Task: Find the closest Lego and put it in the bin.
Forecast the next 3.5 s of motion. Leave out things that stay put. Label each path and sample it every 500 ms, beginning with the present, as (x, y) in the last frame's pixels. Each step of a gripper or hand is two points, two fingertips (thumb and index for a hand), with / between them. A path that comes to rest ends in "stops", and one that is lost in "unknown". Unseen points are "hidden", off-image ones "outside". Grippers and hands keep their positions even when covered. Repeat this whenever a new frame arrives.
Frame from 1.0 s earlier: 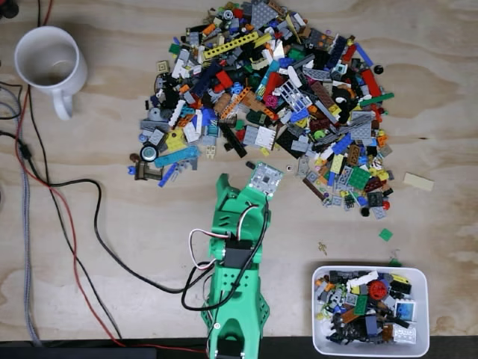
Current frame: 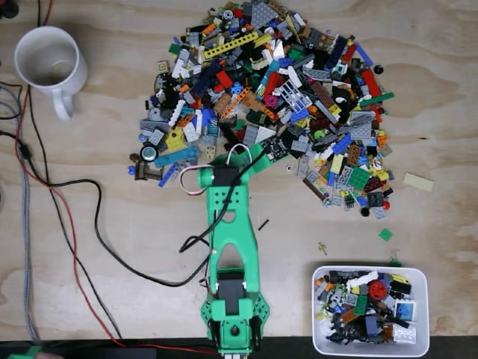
green robot gripper: (218, 159)/(238, 165) (230, 164)/(249, 164) (241, 165)/(255, 166) (263, 176)/(269, 178) (341, 235)/(344, 239) (400, 296)/(400, 302) (398, 263)/(396, 290) (255, 188)/(270, 203)
human hand: outside (63, 349)/(47, 352) (77, 351)/(61, 354) (75, 352)/(58, 355) outside outside outside outside

